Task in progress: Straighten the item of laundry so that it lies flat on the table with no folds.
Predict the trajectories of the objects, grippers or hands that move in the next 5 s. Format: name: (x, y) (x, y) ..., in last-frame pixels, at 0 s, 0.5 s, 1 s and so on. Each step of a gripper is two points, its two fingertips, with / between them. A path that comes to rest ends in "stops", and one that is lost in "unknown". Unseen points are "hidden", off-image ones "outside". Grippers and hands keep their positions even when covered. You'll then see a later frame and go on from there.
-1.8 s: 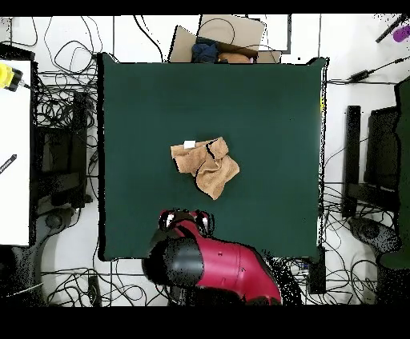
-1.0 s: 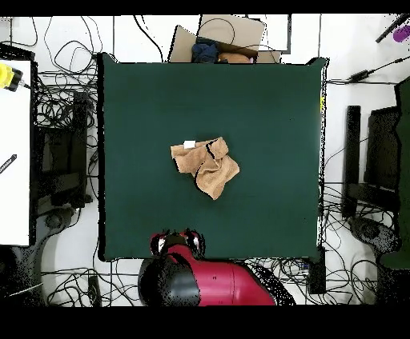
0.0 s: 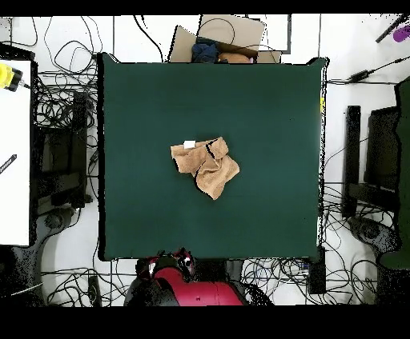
gripper: (166, 251)/(180, 248) (172, 252)/(185, 247) (174, 237)/(185, 233) (173, 222)/(184, 218) (179, 205)/(190, 202) (186, 196)/(198, 193) (186, 179)/(198, 176) (181, 171)/(194, 168) (190, 165)/(203, 163) (203, 147)/(217, 145) (208, 141)/(222, 140)

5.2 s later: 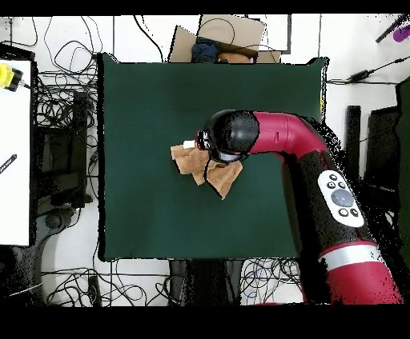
tan towel with white tag: (210, 161) (210, 161) (210, 161) (210, 161) (211, 162) (211, 162) (211, 165) (211, 166) (213, 166) (219, 171) (230, 179)
gripper: (208, 142)/(221, 140) (218, 146)/(230, 144) (225, 147)/(225, 147) (215, 151)/(227, 149) (216, 153)/(228, 150) (223, 156)/(235, 154) (218, 161)/(229, 158) (223, 159)/(224, 159) (224, 160)/(225, 160) (232, 169)/(233, 168) (242, 178)/(244, 178)

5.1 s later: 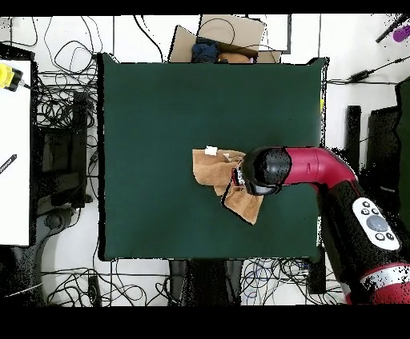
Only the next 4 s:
tan towel with white tag: (233, 180) (233, 190) (219, 201) (215, 200) (214, 200) (212, 202) (209, 199) (203, 194) (206, 186)
gripper: (244, 178)/(245, 178) (242, 190)/(243, 189) (225, 200)/(226, 200) (218, 198)/(220, 197) (217, 197)/(218, 197) (215, 199)/(216, 198) (212, 196)/(214, 195) (204, 192)/(205, 191) (197, 192)/(210, 186)

